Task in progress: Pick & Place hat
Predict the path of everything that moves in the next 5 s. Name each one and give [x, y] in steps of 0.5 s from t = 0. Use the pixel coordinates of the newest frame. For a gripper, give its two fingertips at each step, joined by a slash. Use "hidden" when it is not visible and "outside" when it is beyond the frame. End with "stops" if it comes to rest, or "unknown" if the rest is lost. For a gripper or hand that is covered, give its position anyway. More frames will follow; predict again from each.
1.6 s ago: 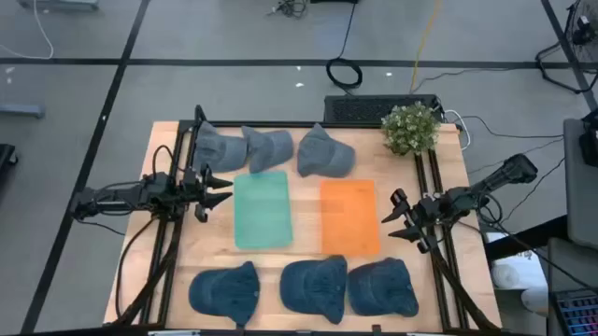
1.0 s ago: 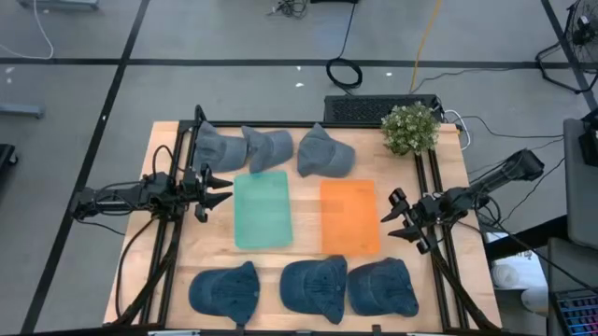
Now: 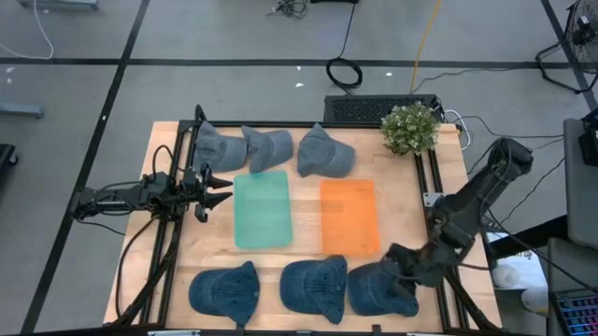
dark blue baseball cap: [382, 287] [382, 287] [382, 287] [382, 287] [382, 287] [382, 287] [380, 283] [375, 273] [363, 238] [350, 197] [342, 209]
robot's right gripper: [394, 299]/[398, 293] [399, 314]/[407, 311] [412, 305]/[419, 299] [406, 308]/[411, 299] [403, 312]/[407, 303] [404, 307]/[408, 300] [407, 302]/[407, 301] [401, 282]/[401, 282] [394, 236]/[394, 236] [386, 190]/[386, 190] [366, 189]/[366, 189]

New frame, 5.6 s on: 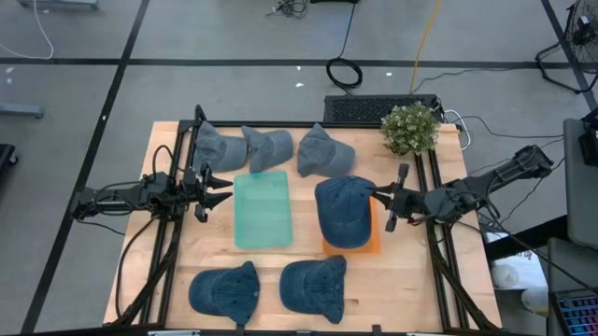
robot's right gripper: [366, 189]/[366, 189] [371, 189]/[371, 189] [370, 192]/[370, 192] [370, 194]/[370, 194] [369, 196]/[369, 196] [369, 197]/[369, 196] [369, 197]/[369, 196] [366, 200]/[366, 199] stops

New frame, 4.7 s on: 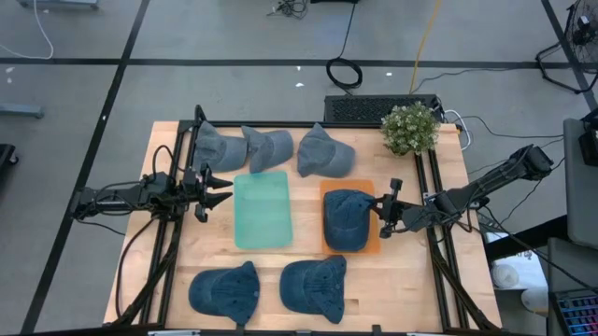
robot's right gripper: [365, 203]/[366, 200] [364, 204]/[366, 198] [364, 206]/[367, 196] [362, 208]/[366, 193] [357, 221]/[357, 208] [354, 229]/[354, 228] [361, 213]/[361, 213] [358, 211]/[358, 211] [373, 193]/[373, 193] [367, 199]/[367, 199] [366, 201]/[366, 201]

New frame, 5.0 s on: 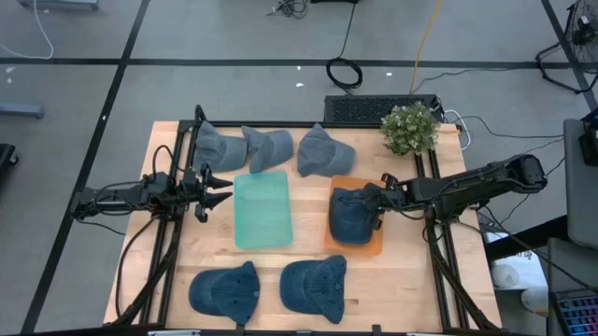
robot's right gripper: [366, 201]/[366, 201] [354, 198]/[354, 198] [350, 211]/[350, 211] [355, 263]/[355, 263] [358, 327]/[358, 327] outside [358, 321]/[356, 306] [347, 316]/[345, 303] [336, 312]/[335, 300] [332, 301]/[332, 298] [334, 304]/[334, 304]

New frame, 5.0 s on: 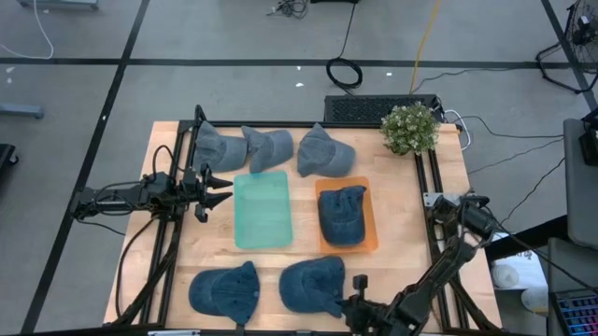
dark blue baseball cap: [314, 286] [336, 305] [324, 295] [304, 277] [297, 264] [304, 245] [310, 226] [316, 226] [317, 230] [314, 231] [306, 227]
robot's left gripper: [233, 184]/[233, 194] [233, 184]/[233, 194] [233, 184]/[233, 193] [228, 177]/[225, 183] [233, 197]/[228, 201] [245, 199]/[240, 203] [279, 211]/[273, 218] [288, 205]/[283, 210] [293, 217]/[285, 222] [290, 225]/[281, 230] [282, 234]/[271, 240]
robot's right gripper: [334, 304]/[334, 304] [349, 305]/[349, 305] [338, 308]/[338, 308] [304, 301]/[304, 301] [296, 241]/[296, 241] [308, 224]/[308, 224] [311, 205]/[311, 205] [324, 203]/[324, 203] [325, 204]/[325, 204] [319, 198]/[319, 198] [313, 192]/[313, 192]

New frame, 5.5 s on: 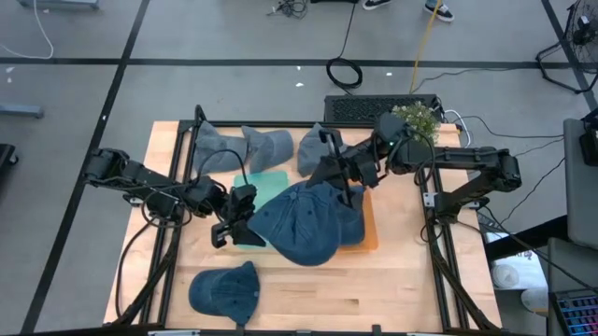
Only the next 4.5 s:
dark blue baseball cap: [298, 223] [289, 209] [291, 195] [292, 190] [292, 192] [292, 189] [293, 187] [286, 186] [278, 170] [294, 196]
robot's left gripper: [276, 240]/[263, 246] [279, 231]/[267, 239] [286, 207]/[276, 215] [286, 186]/[277, 194] [281, 200]/[281, 201] [283, 199]/[283, 199] [290, 203]/[290, 203] [278, 187]/[278, 187] [269, 185]/[269, 185] [284, 208]/[284, 208]
robot's right gripper: [308, 184]/[308, 184] [294, 175]/[294, 175] [299, 169]/[299, 169] [304, 171]/[304, 171] [303, 174]/[304, 172] [303, 197]/[306, 178] [316, 159]/[328, 139] [317, 192]/[323, 171] [316, 211]/[318, 189] [314, 186]/[314, 167]

